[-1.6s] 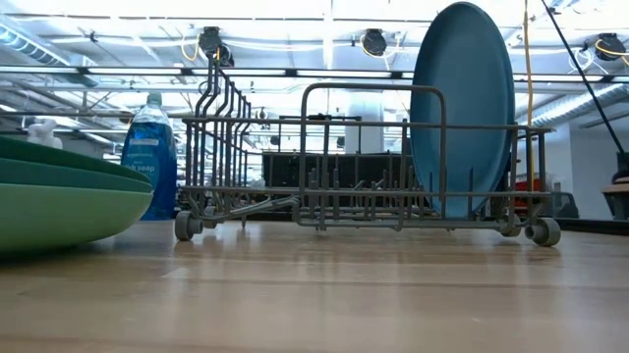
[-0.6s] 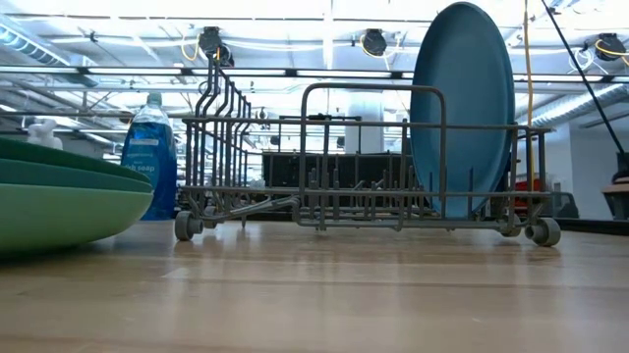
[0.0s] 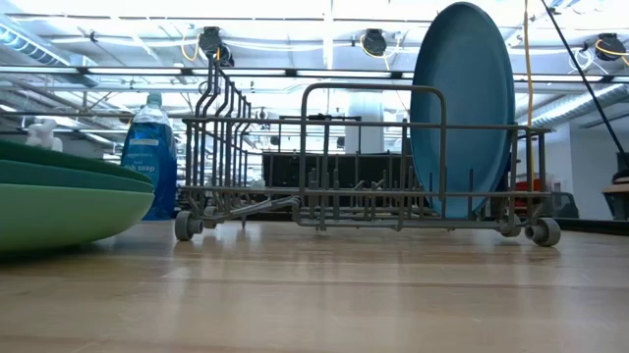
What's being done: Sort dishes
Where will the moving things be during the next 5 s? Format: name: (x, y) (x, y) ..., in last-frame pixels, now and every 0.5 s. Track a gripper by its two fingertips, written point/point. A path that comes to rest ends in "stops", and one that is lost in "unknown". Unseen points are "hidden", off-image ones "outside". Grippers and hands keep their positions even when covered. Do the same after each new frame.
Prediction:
dark green plate: (16, 173) (14, 173) (12, 173) (12, 174) (12, 174) (12, 174) (12, 175) (13, 160) (27, 108) (64, 44) hidden

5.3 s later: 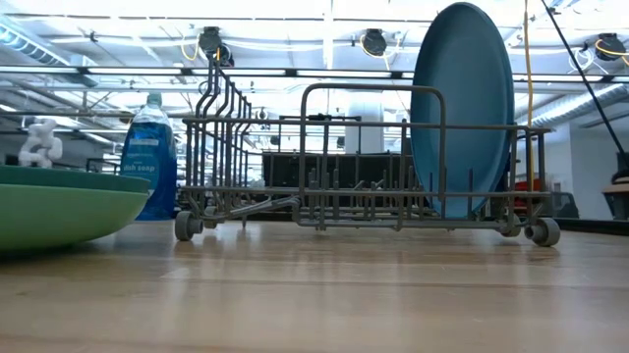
dark green plate: hidden (354, 0) (366, 15) (384, 73) (396, 77) (392, 85) (410, 83) (420, 92) (439, 73) (429, 62) (422, 64)
gray wire dish rack: (367, 167) (367, 167) (367, 167) (367, 167) (369, 167) (371, 167) (378, 168) (385, 168) (397, 168) stops
blue plate: (462, 111) (462, 111) (462, 111) (462, 111) (465, 111) (467, 112) (472, 113) (475, 114) (481, 116) stops
robot's right gripper: outside outside outside outside outside outside outside outside outside outside (577, 30)/(561, 43)

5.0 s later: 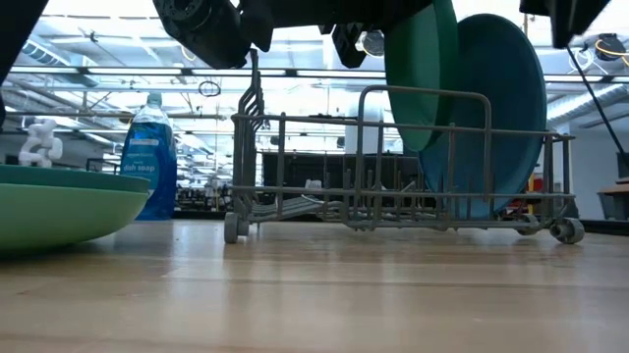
dark green plate: (422, 65) (423, 70) (424, 71) (424, 72) (423, 71) (420, 71) (421, 73) (414, 77) (401, 73) (398, 70) (420, 78)
robot's right gripper: (579, 34)/(565, 45) (581, 61)/(581, 61) (500, 77)/(500, 77) (489, 114)/(489, 114) (462, 105)/(462, 105) (476, 103)/(467, 98) (477, 105)/(467, 99) (465, 109)/(461, 107) (448, 103)/(448, 103) (447, 88)/(444, 88) outside

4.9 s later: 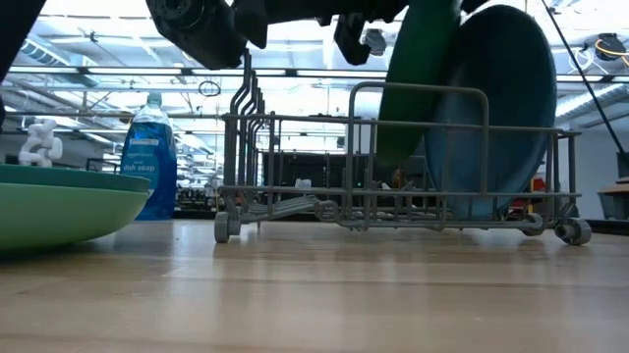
dark green plate: (418, 76) (426, 83) (423, 51) (420, 19) (422, 3) (435, 36) (456, 76) (457, 89) (458, 101) stops
gray wire dish rack: (398, 168) (398, 168) (399, 168) (400, 168) (401, 169) (401, 169) (403, 169) (406, 169) (410, 170) stops
blue plate: (490, 113) (492, 113) (494, 113) (496, 114) (497, 114) (497, 114) (499, 114) (502, 115) (506, 115) stops
robot's left gripper: outside outside outside outside outside outside outside outside (444, 12)/(444, 12) (449, 15)/outside (456, 20)/outside
robot's right gripper: outside/(463, 7) outside outside outside outside stops

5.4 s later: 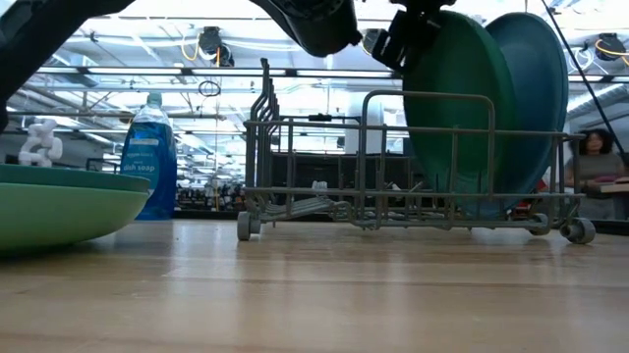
dark green plate: (459, 100) (469, 113) (473, 122) (470, 125) (470, 124) (472, 125) (478, 123) (487, 123) (495, 124) (502, 125) (500, 127)
gray wire dish rack: (412, 170) (423, 170) (429, 170) (429, 170) (429, 170) (429, 171) (431, 172) (441, 173) (452, 173) (462, 173) (467, 174)
blue plate: (507, 116) (516, 116) (522, 117) (522, 117) (521, 117) (519, 117) (519, 117) (529, 117) (538, 118) (546, 118) (549, 119)
robot's left gripper: (443, 13)/outside (469, 55)/(488, 26) (472, 55)/(505, 17) (466, 57)/(517, 28) (463, 50)/(513, 23) (463, 78)/(507, 53) (480, 69)/(528, 46) (490, 65)/(539, 42) (493, 62)/(543, 38) (481, 35)/(532, 11) (434, 25)/(478, 5)
robot's right gripper: outside outside outside outside outside outside outside (435, 25)/(433, 29) (447, 49)/(445, 52) (453, 50)/(451, 53) (450, 42)/(447, 45)

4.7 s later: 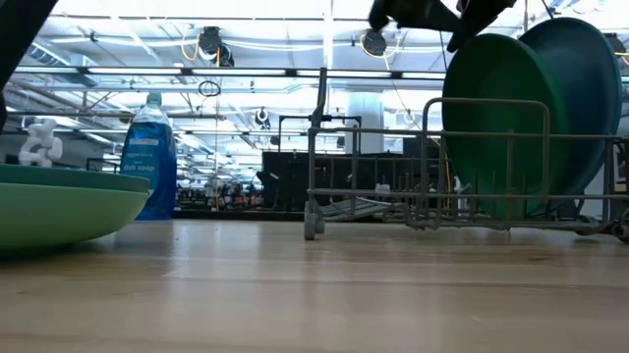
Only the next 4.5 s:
dark green plate: (505, 126) (496, 127) (449, 184) stops
robot's left gripper: (466, 21)/outside (432, 29)/(475, 10) (429, 34)/(471, 17) outside (398, 30)/(411, 21) (366, 18)/(367, 17) (339, 18)/(339, 18) (324, 47)/(324, 47) stops
robot's right gripper: (453, 49)/(451, 52) (443, 37)/(441, 41) (436, 31)/(434, 36) (464, 24)/(460, 30) (452, 32)/(450, 39) (435, 55)/(434, 61) (419, 79)/(419, 83) (400, 130)/(401, 134) (411, 175)/(412, 175) (408, 188)/(408, 188)

